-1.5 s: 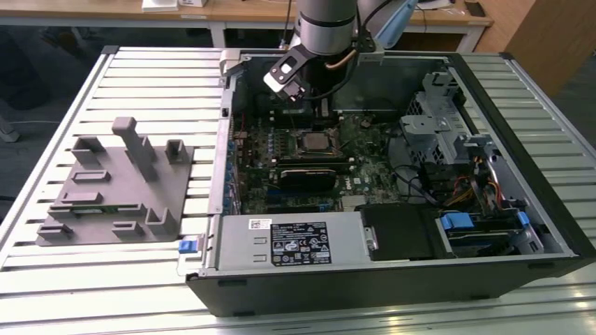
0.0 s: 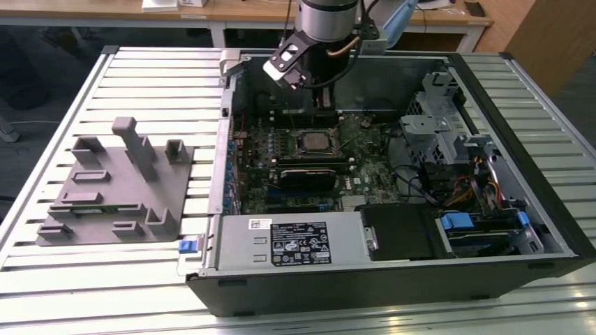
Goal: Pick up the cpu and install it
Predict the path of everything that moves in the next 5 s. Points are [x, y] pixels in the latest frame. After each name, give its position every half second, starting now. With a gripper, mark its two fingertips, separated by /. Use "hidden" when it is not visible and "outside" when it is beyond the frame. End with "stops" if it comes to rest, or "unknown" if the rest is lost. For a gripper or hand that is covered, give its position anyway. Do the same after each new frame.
gripper: [318, 128]/[318, 127] [319, 122]/[319, 121] [320, 116]/[320, 116] [321, 118]/[321, 118] [324, 119]/[324, 119] [333, 119]/[333, 119] [338, 120]/[338, 120] [341, 121]/[341, 121] [346, 122]/[346, 121] [351, 122]/[351, 122] [355, 123]/[355, 123]

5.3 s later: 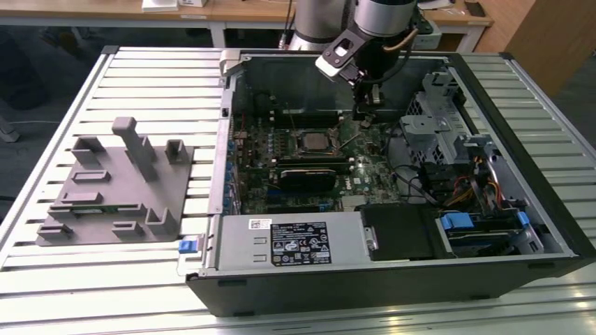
metal CPU socket load plate: [347, 138] [347, 138] [347, 138] [347, 138] [347, 138] [347, 138] [347, 137] [346, 136] [345, 135] [339, 133] [331, 134]

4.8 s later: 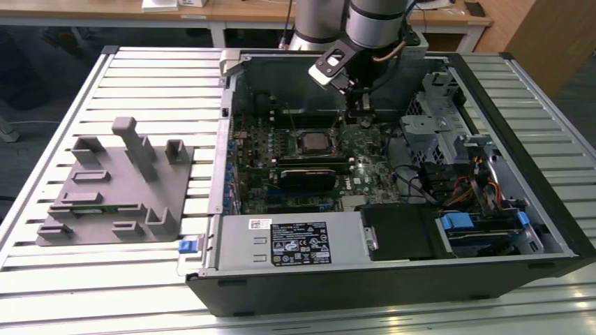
metal CPU socket load plate: [335, 132] [325, 136] [316, 140] stops
gripper: [350, 128]/[350, 127] [344, 128]/[344, 127] [338, 128]/[337, 128] [329, 130]/[329, 130] [321, 131]/[321, 131] [320, 132]/[320, 131] stops

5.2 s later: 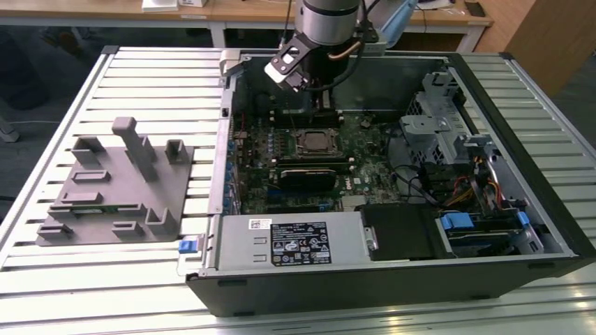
gripper: [316, 127]/[316, 127] [317, 122]/[317, 122] [318, 116]/[318, 116] [319, 107]/[319, 107] stops

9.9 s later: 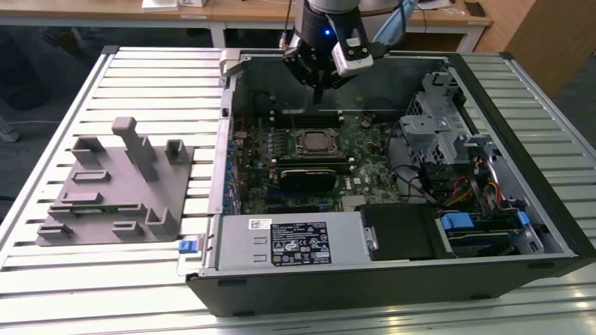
gripper: [317, 108]/[316, 108] [316, 108]/[316, 108] [318, 108]/[317, 108] [317, 109]/[317, 109] [313, 109]/[313, 109] [307, 110]/[307, 110] [303, 111]/[303, 111] [300, 112]/[300, 112] [297, 113]/[297, 113] [294, 113]/[293, 113] [290, 114]/[290, 114]

